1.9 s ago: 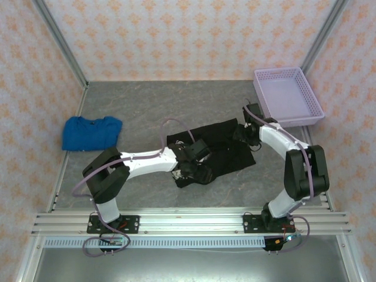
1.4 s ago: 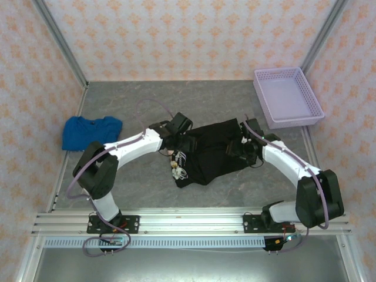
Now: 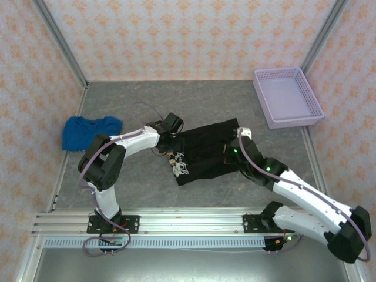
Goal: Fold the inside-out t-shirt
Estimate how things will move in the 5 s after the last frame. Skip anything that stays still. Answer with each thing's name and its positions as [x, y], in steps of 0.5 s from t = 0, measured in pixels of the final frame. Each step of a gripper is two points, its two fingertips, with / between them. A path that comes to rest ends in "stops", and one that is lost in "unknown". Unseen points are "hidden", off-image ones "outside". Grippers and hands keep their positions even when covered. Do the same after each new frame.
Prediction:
black printed t-shirt: [209, 152] [210, 154] [211, 155] [212, 155] [213, 152] [214, 149] [214, 149] [214, 149] [213, 148] [215, 147] [219, 147]
robot's left gripper: [169, 148]/[181, 148] [169, 148]/[182, 148] [169, 145]/[182, 145] [169, 144]/[182, 144] [168, 140]/[181, 140] [169, 140]/[182, 140] [187, 147]/[199, 150] [208, 158]/[217, 168] [213, 162]/[217, 167] [218, 159]/[218, 159] [223, 166]/[227, 172]
robot's right gripper: [229, 146]/[229, 146] [246, 153]/[259, 158] [218, 142]/[231, 141] [226, 136]/[227, 136] [227, 117]/[227, 117] [230, 116]/[239, 115] [236, 149]/[248, 151] [235, 153]/[244, 156] [237, 149]/[238, 150] [239, 132]/[239, 132] [252, 141]/[259, 142]

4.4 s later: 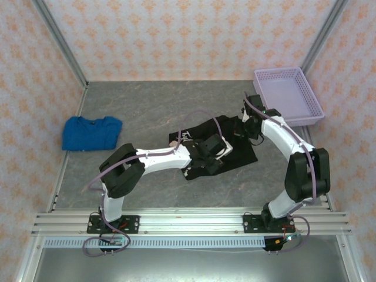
black printed t-shirt: [214, 147] [219, 147] [219, 147] [220, 147] [208, 157] [201, 163] [201, 163] [199, 159] [197, 156] stops
robot's left gripper: [217, 161]/[217, 161] [224, 167]/[226, 169] [212, 144]/[221, 152] [191, 148]/[201, 152] [191, 170]/[201, 177] [166, 140]/[176, 140] [176, 139]/[176, 139] [177, 127]/[177, 127] [168, 121]/[178, 122] [168, 122]/[181, 122] [175, 129]/[184, 129]
robot's right gripper: [238, 134]/[238, 134] [251, 141]/[255, 142] [246, 145]/[254, 148] [244, 150]/[250, 152] [215, 136]/[222, 137] [223, 130]/[232, 132] [221, 137]/[229, 139] [224, 137]/[230, 138] [224, 131]/[232, 133] [223, 131]/[235, 134] [222, 131]/[231, 135]

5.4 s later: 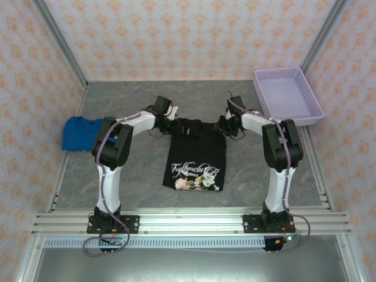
black printed t-shirt: [196, 156] [192, 135] [187, 115] [188, 101] [189, 108] [191, 130] [191, 142] [190, 137] [191, 136] [191, 136] [194, 134]
robot's left gripper: [179, 131]/[182, 131] [176, 120]/[176, 120] [170, 80]/[170, 80] [167, 95]/[168, 95] [168, 60]/[168, 60] [181, 146]/[182, 146] [165, 138]/[165, 138] [164, 125]/[167, 125] [154, 119]/[167, 118] [153, 129]/[165, 128] [152, 130]/[165, 128]
robot's right gripper: [216, 130]/[220, 131] [217, 113]/[217, 113] [214, 74]/[215, 74] [214, 92]/[215, 92] [216, 52]/[217, 52] [211, 140]/[212, 140] [213, 126]/[213, 127] [214, 127]/[215, 127] [216, 119]/[224, 118] [195, 128]/[199, 128] [205, 120]/[205, 120]

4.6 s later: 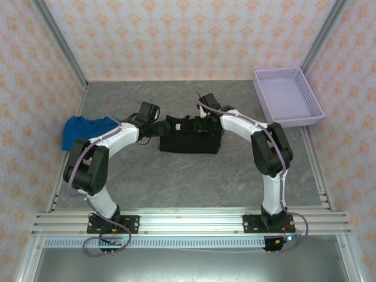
black printed t-shirt: [191, 136] [195, 133] [196, 133] [197, 133] [196, 132] [197, 132] [204, 132] [196, 131] [149, 124] [116, 125] [100, 126]
robot's left gripper: [153, 129]/[165, 128] [152, 128]/[165, 127] [159, 125]/[171, 125] [172, 123]/[183, 124] [169, 129]/[180, 129] [160, 128]/[176, 125] [176, 134]/[187, 132] [180, 129]/[180, 129] [141, 106]/[141, 106] [97, 108]/[98, 108] [72, 112]/[72, 112]
robot's right gripper: [197, 127]/[199, 127] [206, 120]/[206, 120] [207, 121]/[214, 121] [205, 116]/[212, 117] [208, 118]/[212, 119] [213, 117]/[220, 118] [214, 123]/[222, 125] [218, 119]/[226, 120] [223, 122]/[231, 123] [220, 122]/[227, 124] [219, 125]/[226, 126]

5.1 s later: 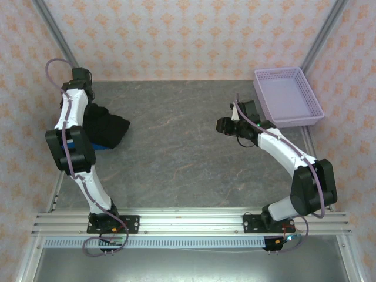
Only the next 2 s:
black printed t-shirt: [97, 126] [92, 128] [88, 129] stops
robot's left gripper: [68, 111]/[69, 112] [53, 108]/[71, 111] [103, 124]/[124, 117] [114, 124]/[136, 123] [112, 135]/[133, 133]
robot's right gripper: [219, 126]/[226, 127] [224, 126]/[232, 128] [254, 123]/[277, 127] [267, 136]/[288, 143] [257, 131]/[277, 137]

